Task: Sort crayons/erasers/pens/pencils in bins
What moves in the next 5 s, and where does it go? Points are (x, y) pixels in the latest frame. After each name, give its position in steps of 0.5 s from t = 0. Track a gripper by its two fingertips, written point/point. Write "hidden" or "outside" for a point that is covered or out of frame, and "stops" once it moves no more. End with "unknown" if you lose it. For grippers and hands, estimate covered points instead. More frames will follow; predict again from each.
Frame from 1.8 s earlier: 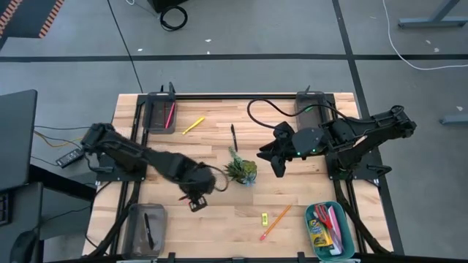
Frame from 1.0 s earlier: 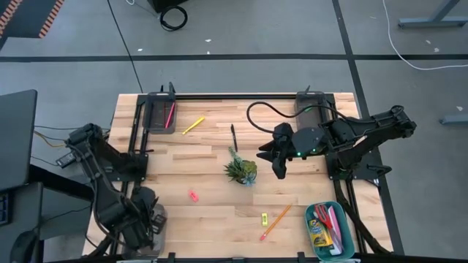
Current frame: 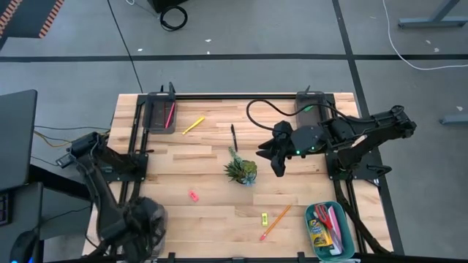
black pen: (234, 137) (234, 137) (234, 137) (234, 137) (234, 137) (234, 138) (228, 139) (217, 141) (204, 142) (175, 169) (156, 189)
robot's left gripper: (145, 218)/(153, 224) (190, 152)/(199, 155) (225, 123)/(231, 129) (227, 128)/(234, 132) (228, 130)/(235, 132) (228, 135)/(236, 138) (225, 138)/(227, 140) (222, 138)/(223, 139) (212, 138)/(213, 139) (181, 160)/(182, 161) (155, 191)/(157, 192)
robot's right gripper: (256, 154)/(259, 148) (255, 144)/(258, 140) (255, 145)/(258, 142) (255, 143)/(259, 141) (255, 144)/(259, 142) (255, 150)/(259, 147) (259, 158)/(262, 155) (259, 155)/(262, 151) (259, 151)/(262, 146) (258, 143)/(262, 138) (258, 138)/(261, 134)

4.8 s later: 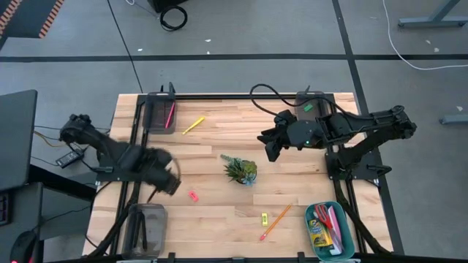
black pen: (156, 189) hidden hidden hidden (156, 231) stops
robot's left gripper: (162, 180)/(163, 181) (144, 206)/(146, 206) (137, 226)/(139, 227) (137, 221)/(145, 224) (162, 200)/(172, 208) (192, 182)/(192, 193) (190, 177)/(183, 189) (198, 186)/(189, 199) (196, 188)/(186, 200) (197, 190)/(189, 199) (196, 193)/(192, 198)
robot's right gripper: (258, 138)/(261, 134) (257, 143)/(261, 138) (257, 142)/(261, 138) (257, 141)/(261, 136) (257, 141)/(261, 137) (257, 152)/(260, 148) (259, 155)/(262, 151) (259, 151)/(263, 147) stops

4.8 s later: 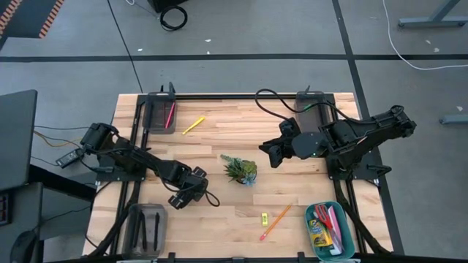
pink eraser: hidden hidden hidden hidden (249, 137) (250, 137) (250, 137) (250, 136) (258, 132) hidden hidden
robot's left gripper: (196, 192)/(191, 198) (195, 194)/(193, 197) (204, 194)/(202, 198) (224, 172)/(223, 175) (240, 139)/(240, 143) (247, 134)/(247, 138) (248, 134)/(248, 138) (248, 134)/(248, 138) (246, 127)/(247, 134) (220, 110)/(223, 120) (217, 118)/(220, 126)
robot's right gripper: (259, 147)/(263, 144) (259, 146)/(263, 143) (260, 146)/(264, 143) (263, 153)/(267, 150) (260, 149)/(264, 150) (255, 133)/(259, 135) (251, 134)/(254, 136) (251, 134)/(253, 135) (257, 133)/(257, 133) (283, 115)/(284, 115) (310, 107)/(312, 107)

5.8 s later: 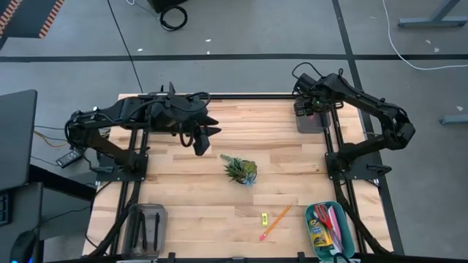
pink eraser: (312, 116) (317, 125) stops
robot's left gripper: (218, 123)/(221, 130) (218, 123)/(221, 129) (216, 117)/(219, 122) (211, 108)/(214, 112) (212, 120)/(215, 124) (213, 132)/(216, 136) stops
robot's right gripper: (311, 113)/(318, 112) (308, 115)/(318, 113) (289, 154)/(297, 149) (285, 200)/(286, 190) (285, 222)/(280, 212) (282, 224)/(277, 215) (284, 223)/(279, 215) (284, 221)/(279, 213) (281, 217)/(281, 216) (278, 220)/(278, 220) (277, 223)/(277, 222)

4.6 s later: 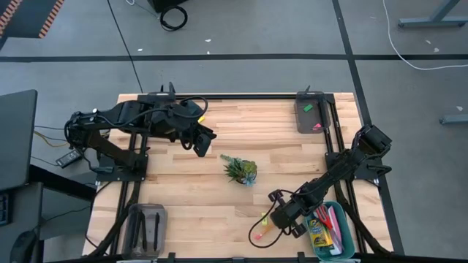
orange pencil: (274, 224) (274, 224) (274, 224) (274, 224) (273, 225) (268, 219) (259, 198) (254, 187) stops
robot's left gripper: (213, 132)/(216, 136) (213, 134)/(216, 137) (212, 134)/(216, 138) (212, 134)/(215, 138) (211, 134)/(214, 139) (211, 135)/(214, 139) (214, 134)/(216, 139) (214, 122)/(216, 129) (205, 129)/(207, 135) (200, 137)/(202, 143) (200, 138)/(202, 144)
robot's right gripper: (277, 221)/(277, 220) (281, 224)/(279, 221) (284, 221)/(281, 214) (281, 225)/(278, 218) (280, 223)/(278, 219) (272, 216)/(271, 215) (271, 193)/(271, 193) (263, 173)/(263, 172) (271, 195)/(272, 188) (277, 193)/(276, 188) (276, 190)/(276, 185)

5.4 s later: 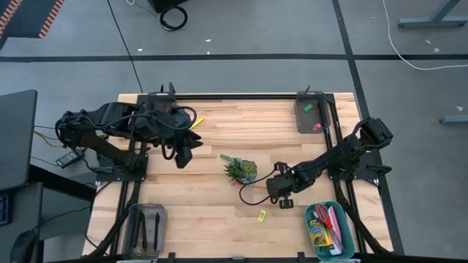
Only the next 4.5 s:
robot's left gripper: (201, 138)/(203, 144) (201, 138)/(203, 144) (201, 138)/(203, 144) (201, 138)/(203, 143) (201, 138)/(203, 143) (201, 137)/(203, 143) (201, 136)/(203, 142) (200, 139)/(203, 144) (182, 162)/(184, 167) (193, 181)/(194, 186)
robot's right gripper: (275, 191)/(275, 186) (276, 191)/(276, 187) (275, 191)/(275, 190) (271, 190)/(271, 190) (269, 188)/(269, 188) (268, 186)/(268, 186) (264, 177)/(264, 177) (278, 196)/(276, 190) (270, 200)/(270, 195) (251, 190)/(251, 184)

